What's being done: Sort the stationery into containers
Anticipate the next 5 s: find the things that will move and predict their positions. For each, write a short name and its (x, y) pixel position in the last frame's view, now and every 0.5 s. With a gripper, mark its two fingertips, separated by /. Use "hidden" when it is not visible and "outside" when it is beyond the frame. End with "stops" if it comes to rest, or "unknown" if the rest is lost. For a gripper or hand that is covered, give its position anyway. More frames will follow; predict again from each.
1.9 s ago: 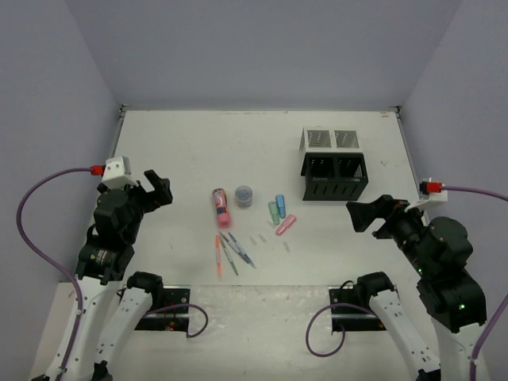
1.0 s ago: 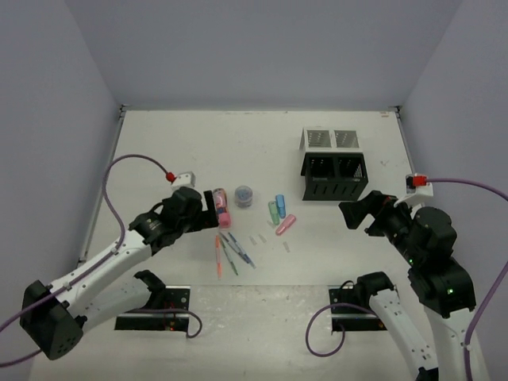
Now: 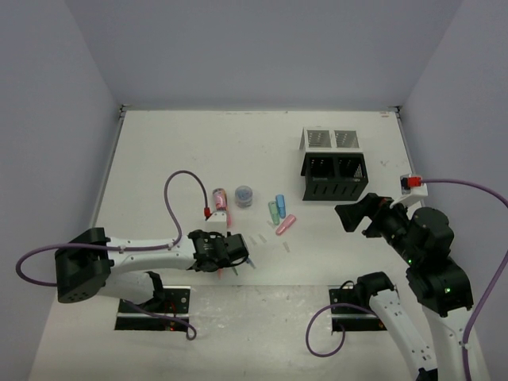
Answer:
orange pen: (218, 256) (218, 256) (211, 255) (208, 235) (201, 220) (190, 214) (190, 213) (194, 214) (193, 214) (193, 214) (200, 216)
blue pen: (242, 250) (242, 250) (248, 246) (254, 242) stops
robot's left gripper: (210, 257)/(222, 257) (214, 257)/(219, 257) (210, 257)/(210, 257) (210, 235)/(210, 235) (202, 214)/(202, 214) (188, 212)/(188, 212) (190, 213)/(190, 213) (195, 214)/(195, 214) stops
robot's right gripper: (338, 205)/(363, 206) (336, 205)/(361, 205) (335, 205)/(360, 205) (319, 205)/(341, 206) (303, 219)/(323, 219) (289, 237)/(305, 234) (285, 230)/(298, 226) (273, 220)/(282, 216) (266, 219)/(272, 216) (267, 223)/(272, 220) (269, 224)/(272, 222)

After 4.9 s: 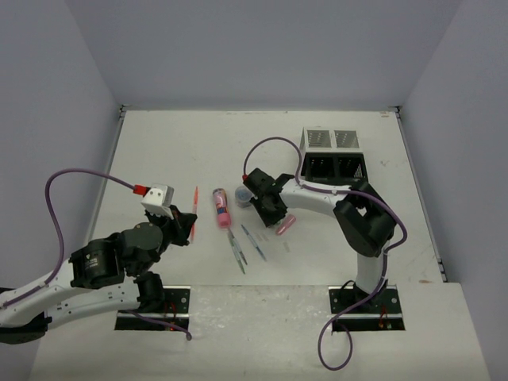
orange pen: (194, 214) (217, 219) (238, 225) (255, 234) stops
clear pen cap: hidden hidden hidden (267, 200) (264, 204) (261, 204) stops
robot's left gripper: (195, 215)/(195, 215) (195, 215)/(196, 215) (246, 228)/(246, 229) (255, 235)/(255, 235) stops
robot's right gripper: (269, 225)/(273, 222) (269, 223)/(270, 222) (281, 171)/(282, 170) (268, 197)/(268, 196) (264, 201)/(264, 200) (261, 202)/(261, 200) (259, 199)/(259, 198) (259, 197)/(259, 196) (258, 200)/(258, 199) stops

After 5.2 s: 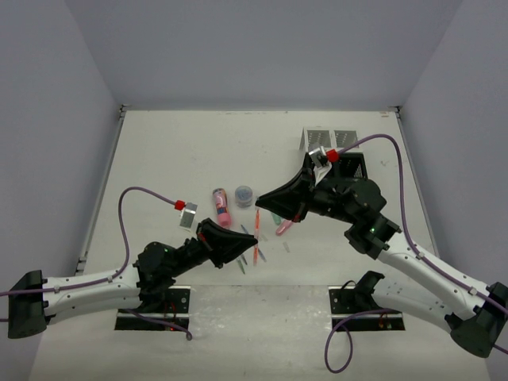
orange pen: (256, 237) (255, 236) (254, 234) (255, 228) (256, 225) (257, 222) (260, 218) (260, 218) (260, 219) (264, 223) (265, 225)
clear pen cap: (256, 203) (256, 202) (255, 203) (255, 203) (256, 200) (257, 197) (257, 193) (257, 193) (260, 194) hidden hidden
robot's left gripper: (256, 238)/(256, 238) (255, 237)/(255, 237) (253, 234)/(253, 234) (254, 229)/(254, 229) (256, 226)/(257, 227) (256, 222)/(256, 222) (259, 217)/(262, 224) (269, 222)/(269, 223) (271, 226)/(271, 226) (275, 235)/(275, 236) (274, 235)/(274, 235)
robot's right gripper: (257, 201)/(257, 199) (256, 201)/(256, 199) (254, 201)/(255, 200) (254, 203)/(254, 201) (255, 211)/(256, 203) (255, 212)/(255, 207) (252, 211)/(253, 210) (252, 211)/(252, 210) (253, 217)/(258, 198) (254, 205)/(258, 193) (256, 201)/(256, 200)

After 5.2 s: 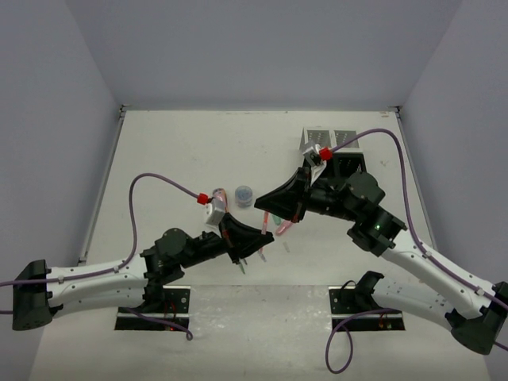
orange pen: (264, 225) (266, 227) (268, 224) (273, 220) (294, 187) hidden hidden hidden hidden (330, 147) (330, 147)
clear pen cap: hidden hidden hidden (277, 204) (304, 174) hidden hidden hidden hidden (333, 145) (333, 145)
robot's left gripper: (272, 235)/(273, 235) (272, 233)/(273, 234) (271, 232)/(271, 233) (279, 226)/(280, 227) (253, 199)/(274, 219) (197, 201)/(227, 209) (178, 209)/(206, 214) (182, 210)/(210, 215) (212, 235)/(241, 231) (230, 242)/(248, 236) (249, 239)/(259, 235)
robot's right gripper: (255, 202)/(255, 202) (257, 206)/(258, 205) (255, 207)/(256, 206) (262, 217)/(264, 212) (276, 203)/(277, 202) (343, 121)/(344, 121) (329, 125)/(330, 125) (313, 122)/(341, 129) (316, 169)/(344, 175) (311, 180)/(339, 184) (313, 180)/(341, 185)

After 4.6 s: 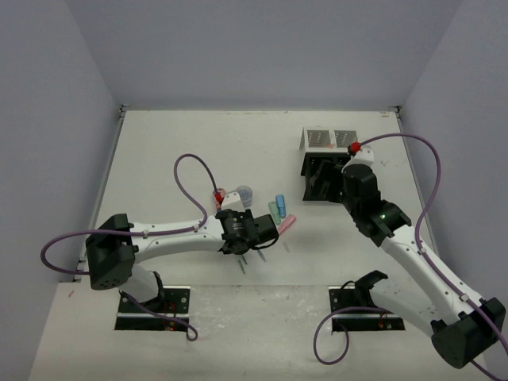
blue pen: (253, 243) (253, 243) (253, 243) (252, 242) (248, 235) (232, 220) (199, 214) (189, 219) stops
robot's left gripper: (235, 242)/(250, 236) (248, 240)/(258, 237) (245, 240)/(253, 237) (247, 239)/(251, 238) (241, 239)/(242, 239) (234, 208)/(235, 208) (196, 209)/(198, 209) (184, 213)/(185, 213) (190, 214)/(192, 214) stops
robot's right gripper: (312, 180)/(340, 184) (313, 180)/(341, 185) (312, 181)/(340, 185) (312, 182)/(339, 186) (307, 183)/(333, 185) (290, 198)/(306, 196) (269, 211)/(279, 207) (265, 229)/(272, 225) (264, 235)/(270, 232) (264, 237)/(269, 235) (263, 235)/(266, 234)

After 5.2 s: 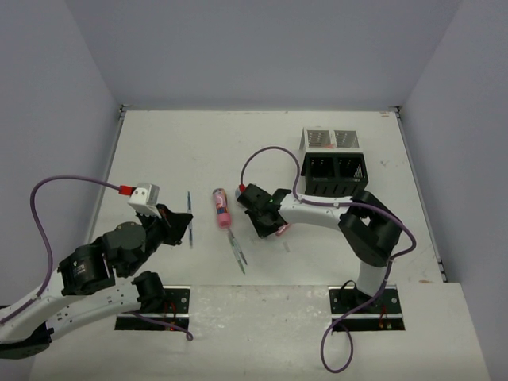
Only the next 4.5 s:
blue pen: (190, 219) (225, 228) (262, 247) (261, 248) (262, 248) (261, 246) (259, 243) (258, 242) (258, 238) (261, 237)
clear pen cap: (264, 237) (266, 202) (284, 209) (274, 214) (268, 215) (265, 215) (264, 217) (261, 219) (260, 215) (261, 214)
robot's left gripper: (190, 214)/(191, 214) (233, 228)/(234, 228) (263, 241)/(263, 242) (261, 243)/(261, 244) (263, 243)/(263, 244) (262, 241)/(262, 242) (260, 238)/(260, 239) (259, 237)/(259, 238) (259, 233)/(259, 234) (263, 226)/(263, 232)
robot's right gripper: (264, 235)/(265, 234) (272, 199)/(274, 198) (283, 207)/(283, 205) (271, 213)/(271, 211) (267, 213)/(267, 211) (265, 214)/(265, 213) (263, 215)/(264, 213) (261, 219)/(261, 218) (258, 227)/(259, 219) (258, 224)/(258, 222)

